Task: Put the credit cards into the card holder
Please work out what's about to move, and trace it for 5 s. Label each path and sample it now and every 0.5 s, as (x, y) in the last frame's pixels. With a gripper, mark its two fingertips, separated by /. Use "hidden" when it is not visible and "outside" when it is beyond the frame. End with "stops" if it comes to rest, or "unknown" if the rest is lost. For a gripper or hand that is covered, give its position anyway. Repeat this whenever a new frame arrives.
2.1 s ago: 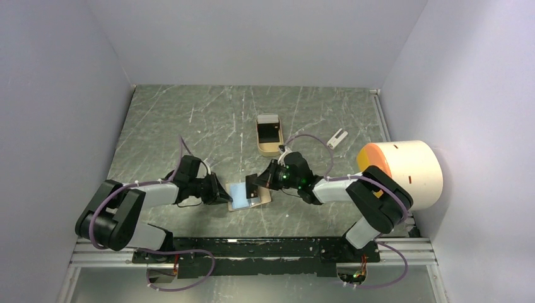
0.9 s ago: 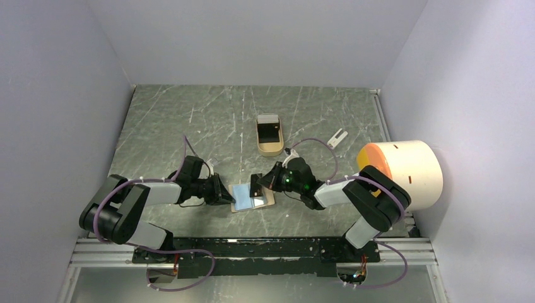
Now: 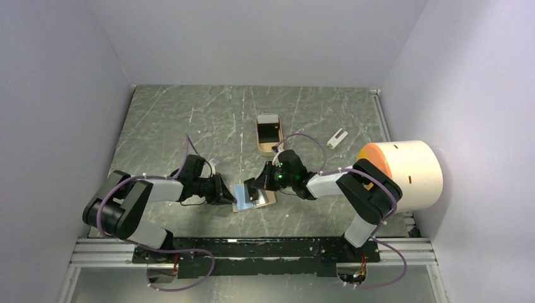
robot's left gripper: (235, 202)/(236, 201) (236, 202)/(236, 201) (236, 202)/(236, 201) (236, 202)/(237, 201) (236, 202)/(237, 201) (237, 201)/(237, 200) (239, 199)/(239, 199) (241, 195)/(242, 194) (244, 193)/(245, 193) stops

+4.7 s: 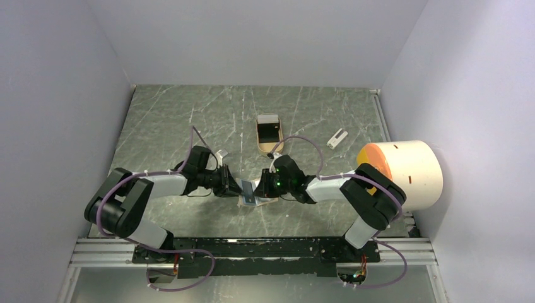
black credit card: (248, 192) (248, 192) hidden hidden hidden hidden (259, 196) stops
robot's right gripper: (253, 194)/(256, 194) (251, 197)/(254, 196) (251, 197)/(254, 196) (252, 197)/(255, 196) (255, 182)/(265, 181) (257, 173)/(269, 172) (263, 142)/(276, 138) (272, 130)/(282, 121) (272, 132)/(276, 119) (270, 127)/(273, 114) (270, 128)/(272, 116)

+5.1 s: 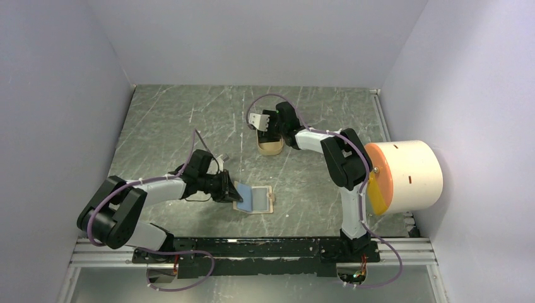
black credit card: hidden hidden hidden hidden (268, 131) (268, 131) (268, 131) (267, 130) (267, 127) (267, 121) (269, 119)
robot's right gripper: (270, 128)/(272, 116) (270, 125)/(273, 114) (271, 128)/(274, 115) (269, 123)/(271, 110) (267, 126)/(268, 112) (266, 127)/(267, 114) (266, 125)/(267, 114) (266, 122)/(267, 114) (267, 120)/(267, 120) (267, 117)/(267, 116) (272, 118)/(272, 118)

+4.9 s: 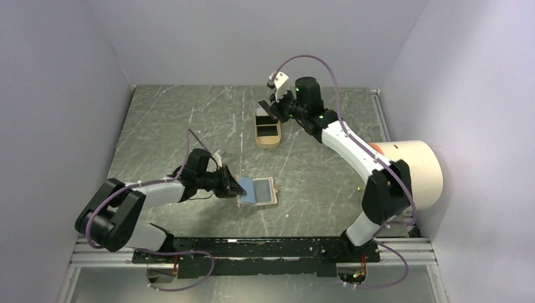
black credit card: (267, 110) (273, 144) (266, 174) (262, 185) (262, 187) (260, 188) (259, 189) stops
robot's left gripper: (245, 193)/(246, 193) (246, 193)/(249, 190) (240, 197)/(245, 194) (238, 200)/(242, 197) (236, 201)/(240, 200) stops
robot's right gripper: (269, 109)/(269, 109) (274, 140)/(274, 140) (269, 175)/(269, 175) (261, 182)/(262, 182) (261, 186)/(262, 186) (260, 185)/(260, 185) (259, 186)/(259, 186) (261, 189)/(261, 189) (258, 189)/(258, 189) stops

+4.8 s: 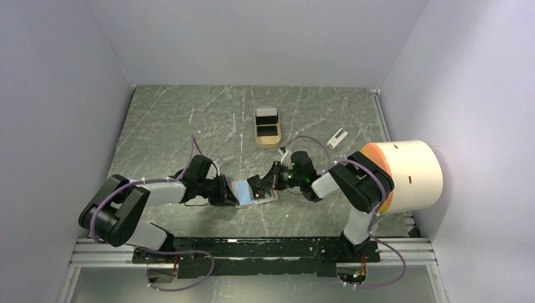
black credit card: (256, 187) (255, 190) (255, 193) (254, 193) (249, 192) (250, 191) (252, 190) (254, 188) (256, 188) (262, 189) (267, 189)
robot's left gripper: (237, 204)/(239, 203) (237, 204)/(239, 203) (238, 204)/(239, 203) (239, 203)/(240, 203) (240, 202)/(241, 202) (242, 198)/(242, 198) (245, 197)/(247, 196) (248, 192)/(249, 192) stops
robot's right gripper: (256, 185)/(257, 185) (259, 190)/(259, 190) (255, 188)/(257, 189) (258, 186)/(263, 187) (251, 190)/(255, 191) (259, 187)/(261, 188) (262, 191)/(263, 191) (260, 193)/(261, 193) (259, 194)/(261, 194) (259, 195)/(262, 195) (261, 184)/(268, 183)

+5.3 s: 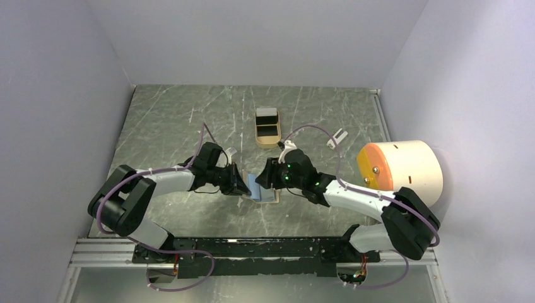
robot's right gripper: (256, 179)/(266, 178) (264, 178)/(275, 175) (262, 163)/(274, 159) (262, 139)/(274, 133) (268, 115)/(278, 107) (268, 115)/(274, 102) (266, 118)/(269, 104) (265, 120)/(267, 106) (265, 117)/(267, 105) stops

